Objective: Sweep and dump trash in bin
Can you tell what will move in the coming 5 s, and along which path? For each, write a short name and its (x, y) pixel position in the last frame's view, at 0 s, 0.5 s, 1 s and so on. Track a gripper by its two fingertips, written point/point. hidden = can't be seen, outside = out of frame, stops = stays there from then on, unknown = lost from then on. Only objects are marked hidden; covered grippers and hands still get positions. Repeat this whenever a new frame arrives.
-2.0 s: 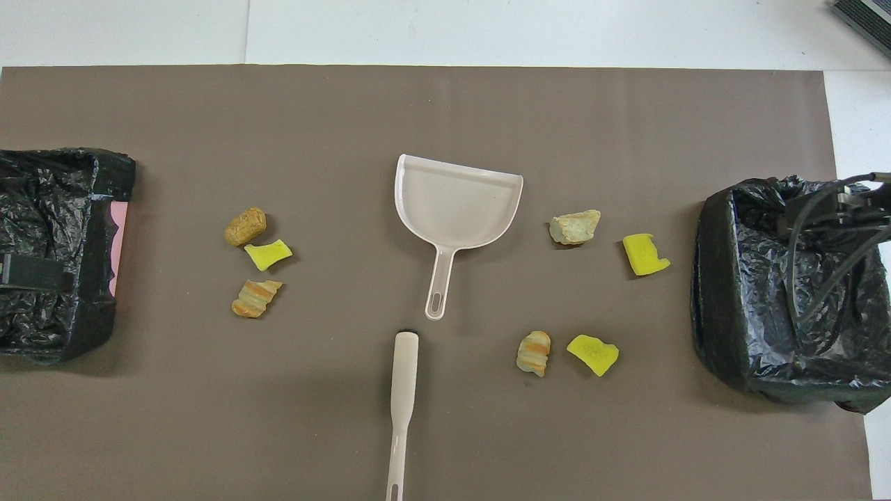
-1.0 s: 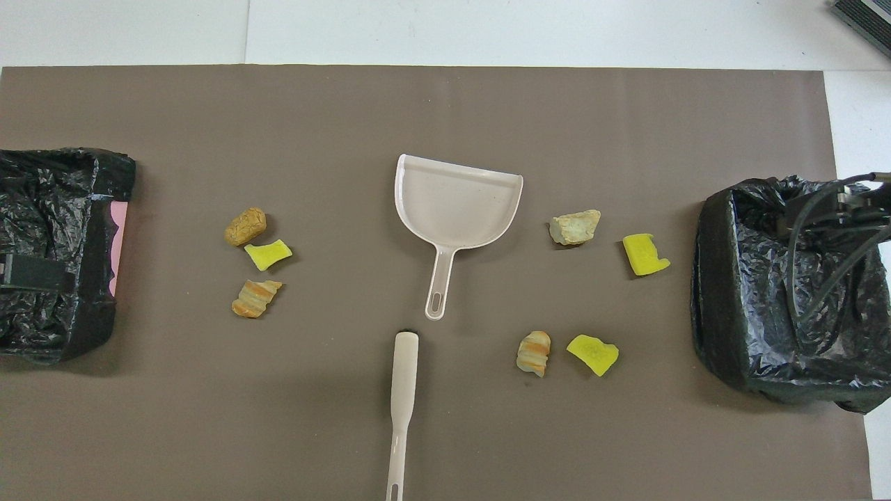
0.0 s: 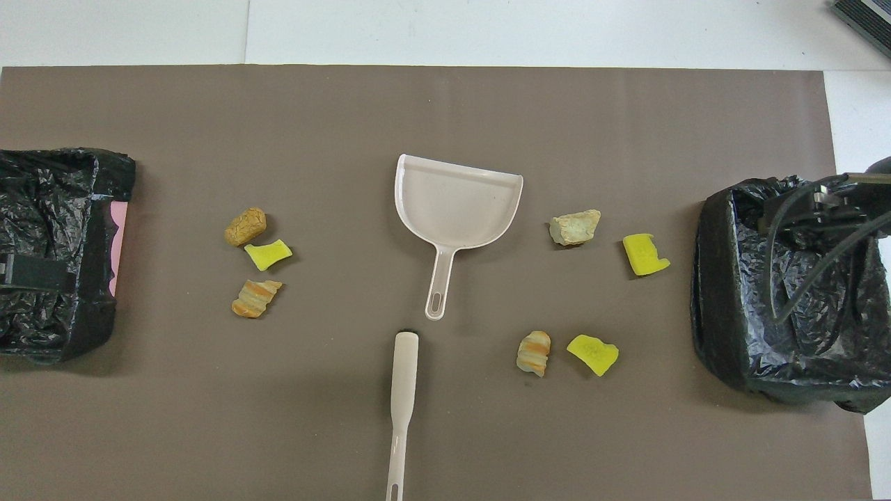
beige dustpan: (455, 213) (455, 213) (455, 213) (455, 213) (455, 213) (455, 213) (457, 210) (460, 207) (462, 203) (485, 185) (496, 179)
robot's left gripper: (64, 282)/outside (63, 281)/outside (61, 281)/outside (65, 281)/outside (68, 281)/outside (66, 281)/outside (67, 282)/outside (67, 282)/outside (75, 296)/outside (154, 320)/(79, 319) (250, 349)/(180, 347)
robot's right gripper: (838, 233)/(763, 227) (804, 226)/(730, 222) (693, 215)/(628, 211) (607, 221)/(548, 214) (542, 245)/(486, 234) (483, 270)/(431, 261) (466, 278)/(420, 271) (454, 276)/(437, 274) (460, 268)/(443, 265) (493, 249)/(475, 248) (534, 238)/(516, 242)

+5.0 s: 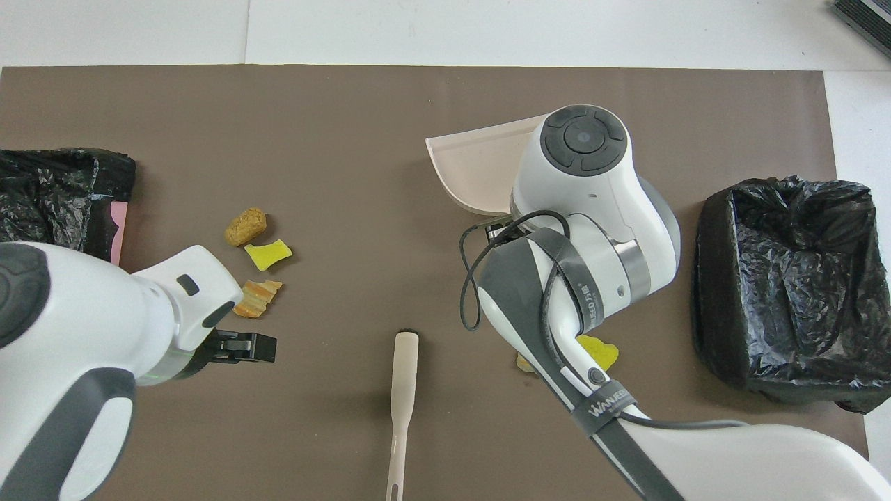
beige dustpan: (497, 178) (497, 191) (504, 215) (506, 238) (503, 249) (503, 252) (503, 251) (499, 254) (485, 269) (469, 288) (461, 291)
beige hand brush: (401, 415) (401, 415) (401, 415) (401, 415) (401, 415) (402, 415) (376, 398) (283, 343) (201, 283) (145, 252) (186, 268)
robot's left gripper: (256, 350)/(186, 348) (356, 380)/(292, 377) (408, 419)/(353, 416) (425, 453)/(371, 448) (422, 455)/(374, 450) (403, 456)/(389, 454) (388, 443)/(373, 441) (283, 384)/(267, 383) (200, 322)/(183, 321) (142, 288)/(126, 286) (180, 301)/(165, 298)
robot's right gripper: (535, 238)/(517, 242) (554, 232)/(540, 243) (572, 236)/(563, 251) (583, 251)/(579, 268) (582, 252)/(579, 269) (580, 253)/(578, 270) (581, 252)/(579, 269) (579, 253)/(577, 270) (561, 264)/(559, 281) (542, 280)/(542, 298) (533, 286)/(532, 303)

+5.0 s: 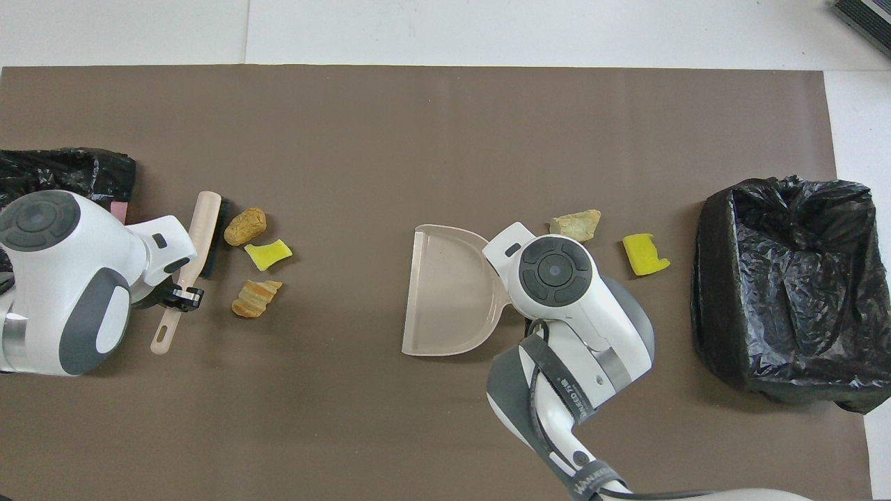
beige dustpan: (461, 291) (458, 291) (457, 291) (457, 291) (457, 291) (456, 292) (452, 296) (444, 303) stops
beige hand brush: (188, 269) (255, 295) (311, 315) (369, 334) (379, 324) (323, 308) (248, 320) (222, 333) (283, 335) (339, 328) (374, 330)
brown nugget: (245, 225) (300, 237) (356, 256) (416, 273) (427, 274) (421, 275) (417, 279) (408, 287) (408, 287) (410, 286) (429, 286)
yellow sponge scrap: (267, 253) (305, 272) (354, 295) (396, 314) (409, 303) (392, 271) (389, 267) (380, 274) (380, 274) (382, 273) (400, 274)
striped croissant piece: (256, 298) (280, 310) hidden hidden hidden hidden (287, 323) (289, 323) (311, 321) (366, 316) (403, 313)
robot's left gripper: (183, 303)/(168, 300) (252, 330)/(237, 326) (309, 350)/(295, 346) (364, 371)/(351, 366) (384, 359)/(369, 356) (336, 338)/(321, 339) (242, 350)/(226, 354) (235, 365)/(220, 370) (298, 365)/(283, 368) (354, 359)/(341, 361) (388, 361)/(374, 362)
robot's right gripper: (533, 287)/(532, 304) (530, 288)/(529, 305) (529, 289)/(528, 305) (530, 288)/(528, 305) (529, 289)/(528, 306) (529, 289)/(528, 306) (522, 293)/(521, 310) stops

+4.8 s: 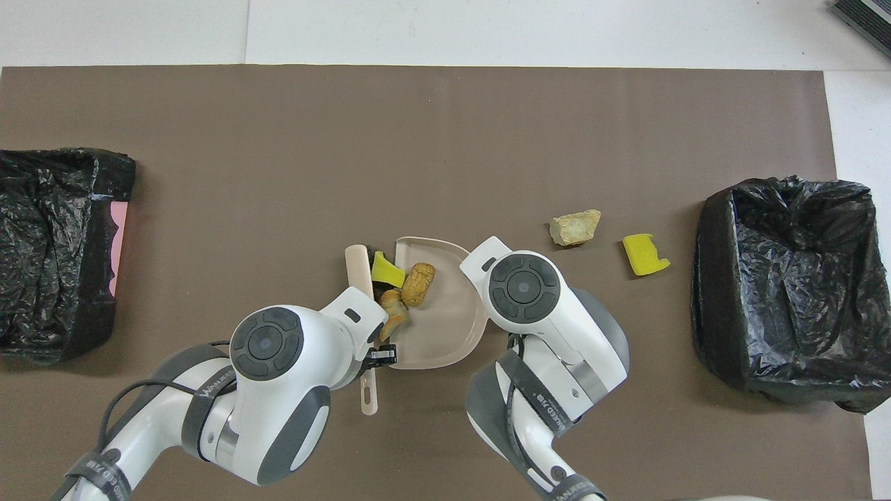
beige dustpan: (444, 303) (444, 303) (444, 303) (444, 303) (445, 302) (471, 281) (517, 257) (589, 236) (668, 216) (738, 216) (810, 235)
beige hand brush: (363, 326) (390, 336) (399, 340) (366, 329) (318, 311) (303, 315) (318, 349) (383, 376) (416, 396) (424, 402) (426, 405)
brown nugget: (416, 284) (448, 288) (465, 291) (465, 291) (465, 290) (493, 267) (539, 243) (613, 223) (693, 206) (764, 203) (837, 217)
yellow sponge scrap: (387, 270) (419, 279) (434, 283) (433, 283) (433, 282) (459, 260) (503, 237) (577, 216) (655, 196) (724, 195) (796, 212)
striped croissant piece: (391, 312) (420, 314) (434, 317) (433, 320) (433, 319) (459, 299) (505, 276) (577, 258) (654, 239) (724, 239) (799, 256)
robot's left gripper: (374, 358)/(360, 360) (406, 371)/(391, 370) (407, 379)/(393, 378) (377, 363)/(361, 364) (319, 349)/(302, 349) (309, 348)/(291, 348) (318, 388)/(301, 387) (394, 414)/(378, 415) (423, 435)/(408, 435) (431, 438)/(416, 438) (440, 430)/(402, 432)
robot's right gripper: (517, 296)/(517, 314) (517, 297)/(517, 314) (517, 297)/(517, 314) (517, 297)/(517, 314) (517, 296)/(517, 313) (544, 275)/(543, 292) (595, 246)/(595, 264) (677, 225)/(678, 243) (762, 209)/(762, 228) (840, 203)/(841, 223) outside

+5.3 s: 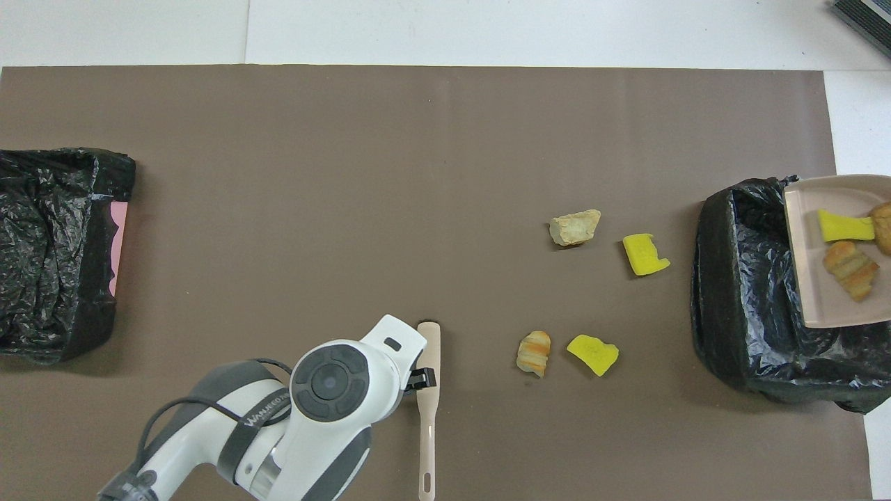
beige dustpan: (859, 250) (876, 257) (876, 253) (801, 225) (705, 202) (615, 188) (547, 185) (495, 195) (452, 207) stops
brown nugget: (887, 228) (772, 230) (757, 241) hidden hidden hidden (757, 241) stops
yellow sponge scrap: (844, 225) (756, 223) (756, 224) hidden (756, 224) hidden (756, 224) stops
striped croissant piece: (851, 269) (776, 288) (773, 292) (773, 292) hidden hidden (773, 292) stops
robot's left gripper: (415, 379)/(362, 391) (349, 320)/(295, 336) (276, 310)/(218, 319) (225, 306)/(167, 308) (178, 300)/(115, 298) (134, 269)/(62, 267) (101, 245)/(20, 242) stops
robot's right gripper: outside outside outside outside (803, 230)/(794, 248) (669, 249)/(653, 260) (579, 256)/(561, 261) (518, 265)/(501, 267) (464, 270)/(447, 270) (478, 272)/(428, 274) (485, 319)/(429, 324)

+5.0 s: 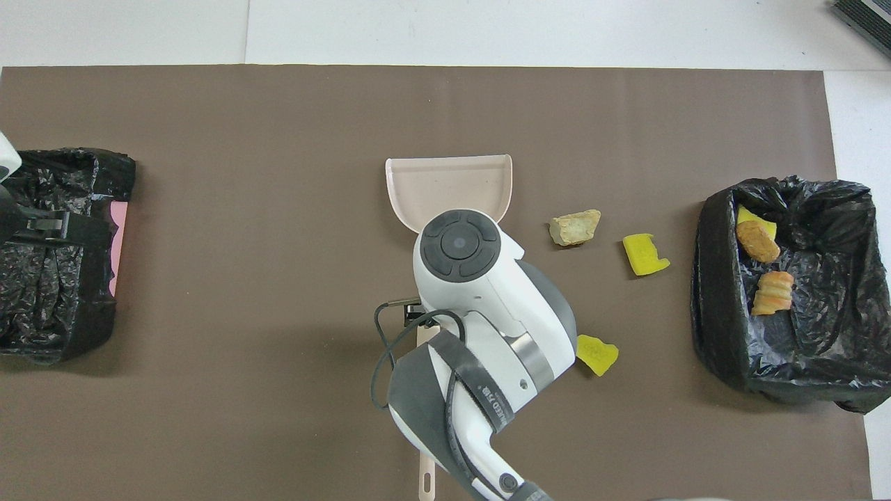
beige hand brush: (427, 406) (427, 406) (427, 406) (427, 408) (429, 411) (432, 415) (496, 394) (585, 349) (655, 299) (687, 267) (689, 258)
robot's left gripper: (101, 238)/(21, 235) (102, 238)/(21, 235) (112, 238)/(33, 233) (114, 238)/(35, 233) (114, 238)/(35, 233) (115, 238)/(36, 233) (116, 238)/(37, 233) (167, 248)/(93, 239) (303, 250)/(239, 241) (412, 247)/(355, 250) (458, 249)/(405, 257)
robot's right gripper: (486, 312)/(430, 317) (468, 387)/(413, 389) (459, 422)/(406, 426) (447, 428)/(421, 430) (437, 433)/(423, 434) (446, 441)/(431, 442) (498, 421)/(483, 420) (599, 367)/(583, 367) (667, 321)/(651, 323) (709, 273)/(693, 278) (704, 273)/(689, 278)

